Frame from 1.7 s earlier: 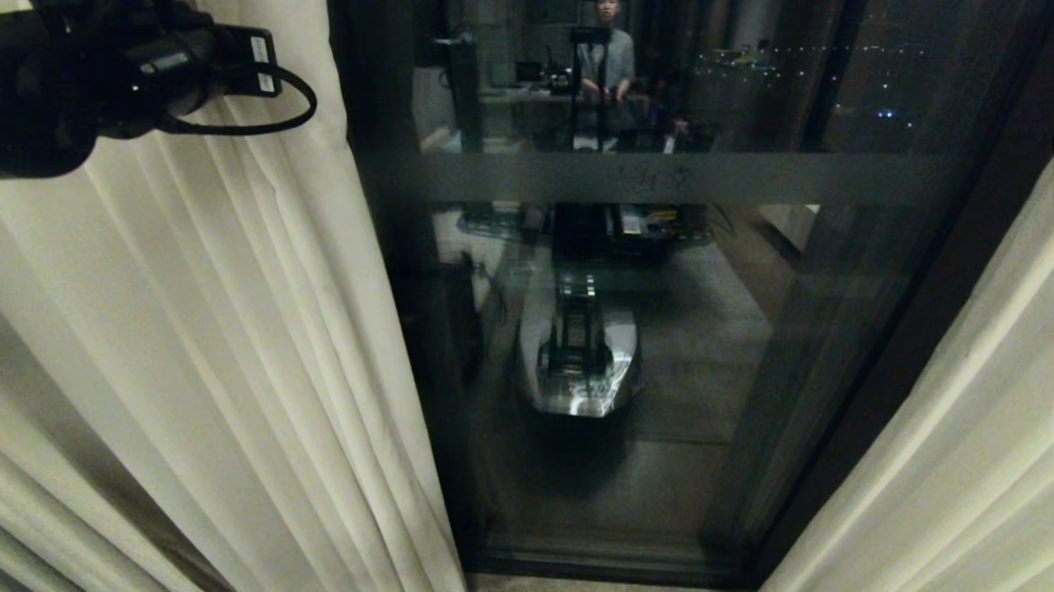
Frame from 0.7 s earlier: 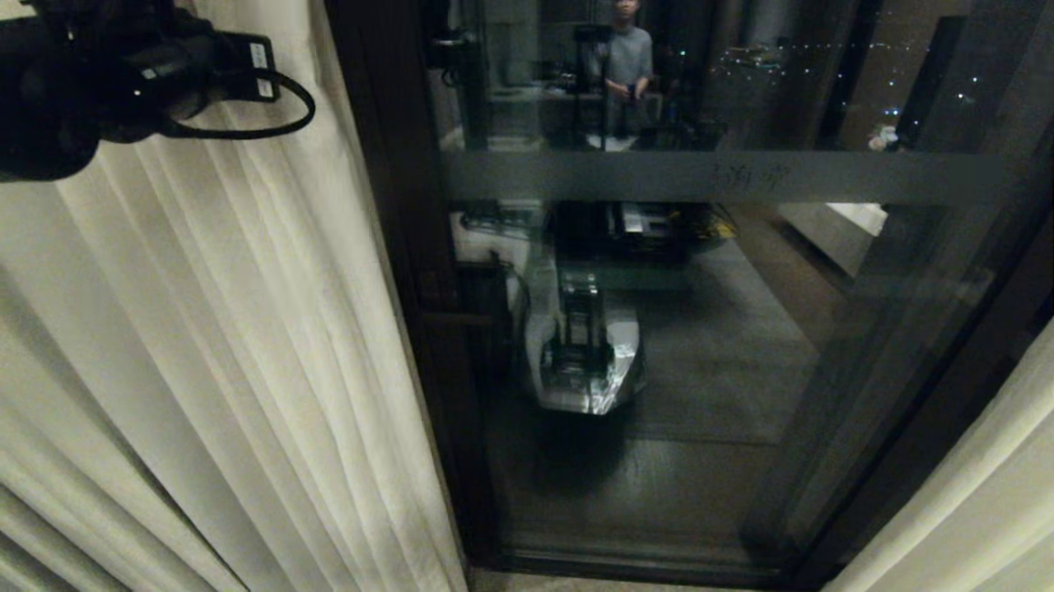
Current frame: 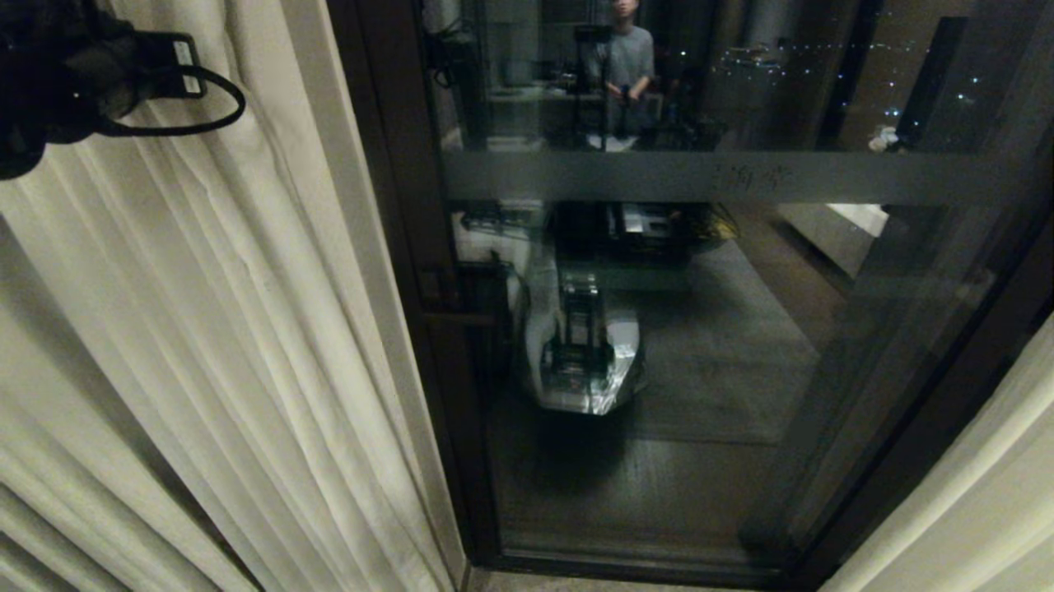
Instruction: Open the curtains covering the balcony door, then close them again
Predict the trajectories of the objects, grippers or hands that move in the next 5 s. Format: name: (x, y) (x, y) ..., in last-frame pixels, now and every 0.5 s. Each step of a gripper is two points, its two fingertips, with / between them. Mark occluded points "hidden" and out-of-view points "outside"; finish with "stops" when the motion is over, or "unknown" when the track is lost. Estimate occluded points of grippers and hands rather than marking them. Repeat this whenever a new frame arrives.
white pleated curtain: (186, 324) (166, 341) (146, 359) (127, 374) (131, 362) (141, 347) (154, 337) stops
left gripper: (222, 82)/(178, 81) (181, 95)/(141, 95) (140, 108)/(104, 109) (102, 120)/(69, 121) (96, 113)/(59, 114) (67, 123)/(20, 129) outside outside outside outside (81, 567)/(23, 585)

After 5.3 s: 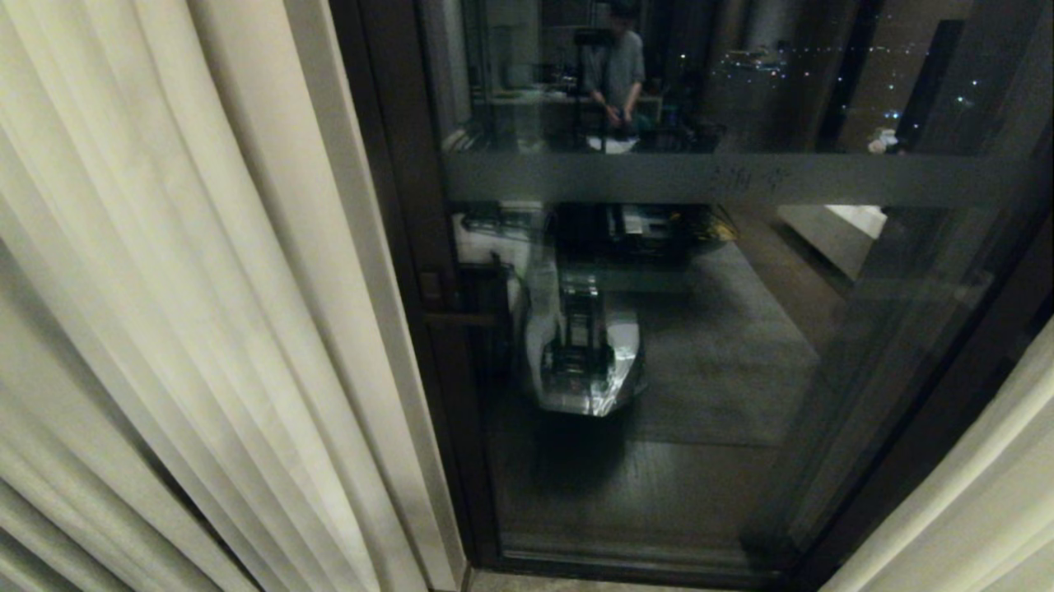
white pleated curtain: (161, 334) (161, 334) (161, 334) (161, 334) (161, 334) (160, 335) (136, 354) (119, 381) (104, 411) (97, 434) (94, 442)
white pleated curtain: (985, 507) (985, 507) (985, 507) (985, 507) (985, 507) (984, 505) (968, 471) (950, 414) (928, 365) (908, 339) (899, 331)

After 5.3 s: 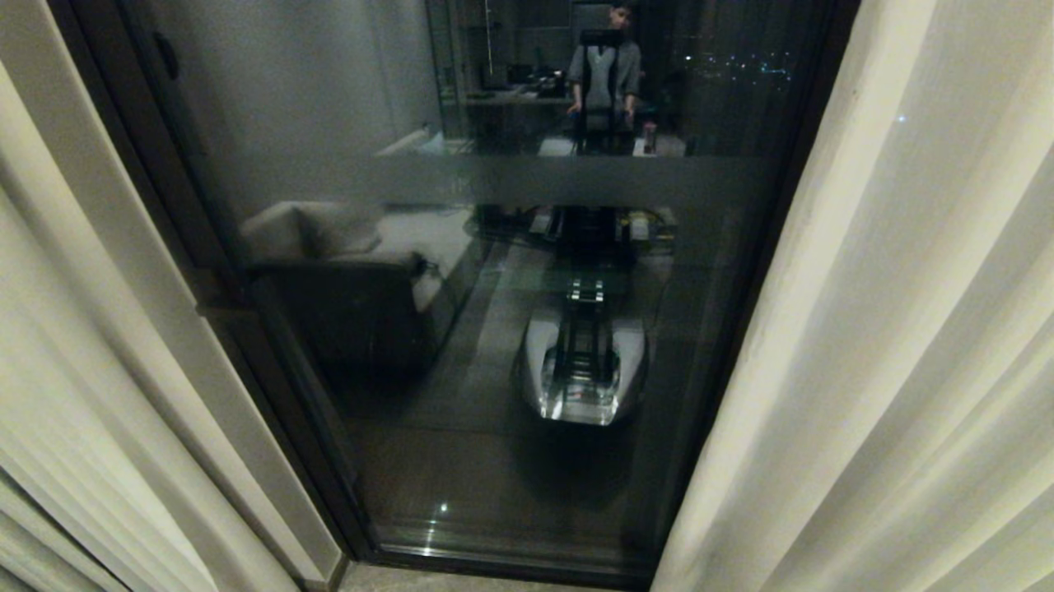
right gripper: outside outside outside outside outside outside outside (974, 228)/(1032, 192) (860, 210)/(932, 175) (799, 187)/(883, 159) (791, 173)/(875, 151)

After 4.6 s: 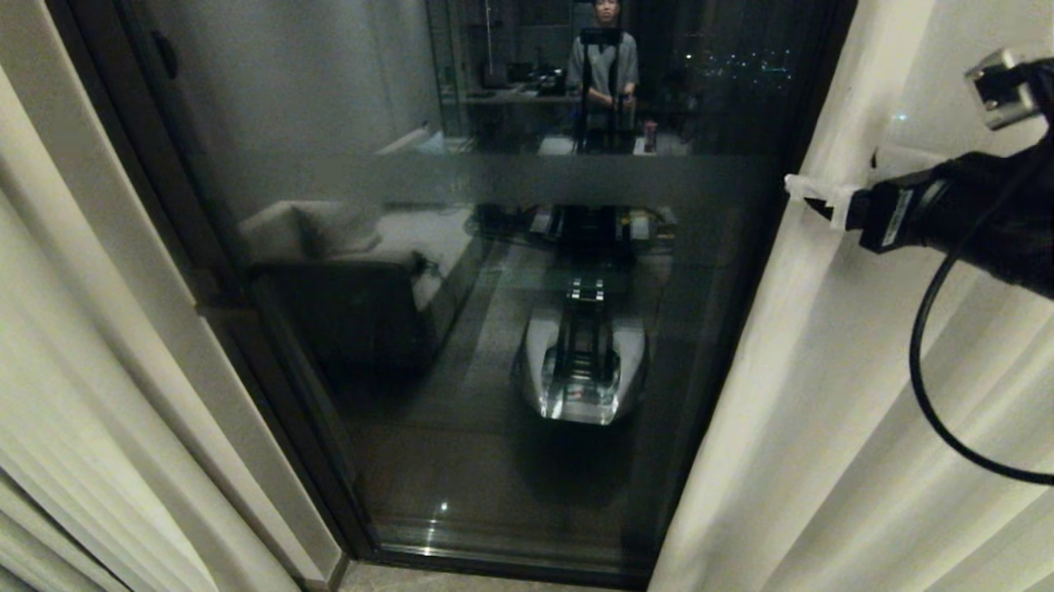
white pleated curtain: (899, 331) (899, 331) (899, 331) (905, 335) (910, 337) (916, 341) (921, 343) (923, 345) (929, 350) stops
right gripper: (789, 183)/(875, 156) (791, 171)/(875, 150) (793, 159)/(875, 144) (822, 147)/(895, 134) (845, 148)/(904, 136) (868, 156)/(907, 146) (878, 159)/(912, 149) (883, 158)/(916, 149) (895, 159)/(928, 149) stops

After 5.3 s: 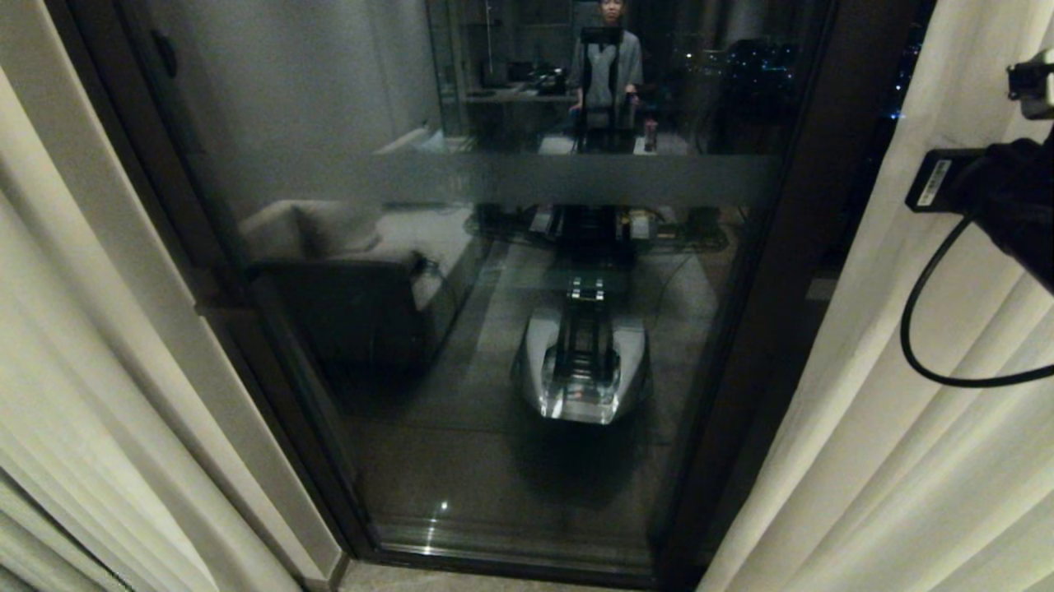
white pleated curtain: (94, 442) (94, 442) (94, 442) (94, 442) (91, 447) (85, 465) (78, 484) (70, 503) (61, 519) (53, 536) (44, 551)
white pleated curtain: (934, 352) (932, 354) (930, 357) (932, 355) (927, 354) (922, 358) (926, 357) (929, 357) (935, 363) (941, 369) (946, 373)
right gripper: (902, 161)/(935, 151) (902, 165)/(935, 155) (901, 166)/(934, 156) (901, 166)/(934, 156) (900, 167)/(933, 158) (904, 169)/(937, 159) (910, 169)/(943, 159) (918, 168)/(951, 158) (934, 169)/(967, 159) (949, 170)/(982, 160) (966, 171)/(999, 161)

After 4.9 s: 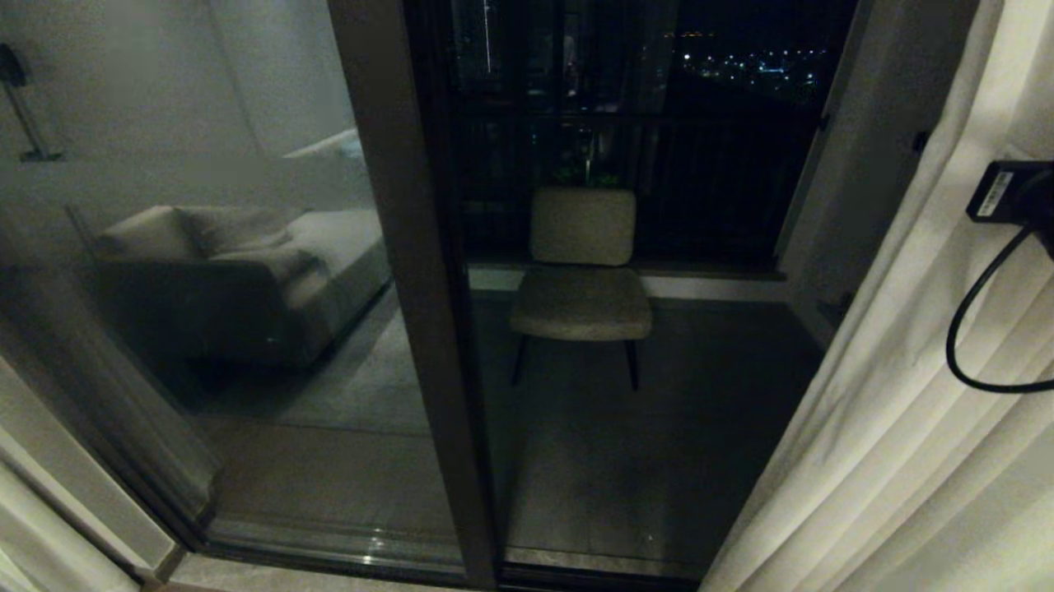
white pleated curtain: (46, 548) (37, 561) (27, 570) (18, 573) (17, 564) stops
white pleated curtain: (945, 373) (948, 374) (965, 400) (967, 393) (948, 374) (948, 375) (954, 379) (961, 398) (969, 423) (981, 453) (991, 497)
right gripper: (960, 171)/(993, 161) (981, 172)/(1014, 162) (996, 179)/(1029, 169) (1005, 179)/(1037, 169) (955, 178)/(988, 168) (956, 178)/(994, 168) (967, 179)/(1024, 165) outside outside outside outside

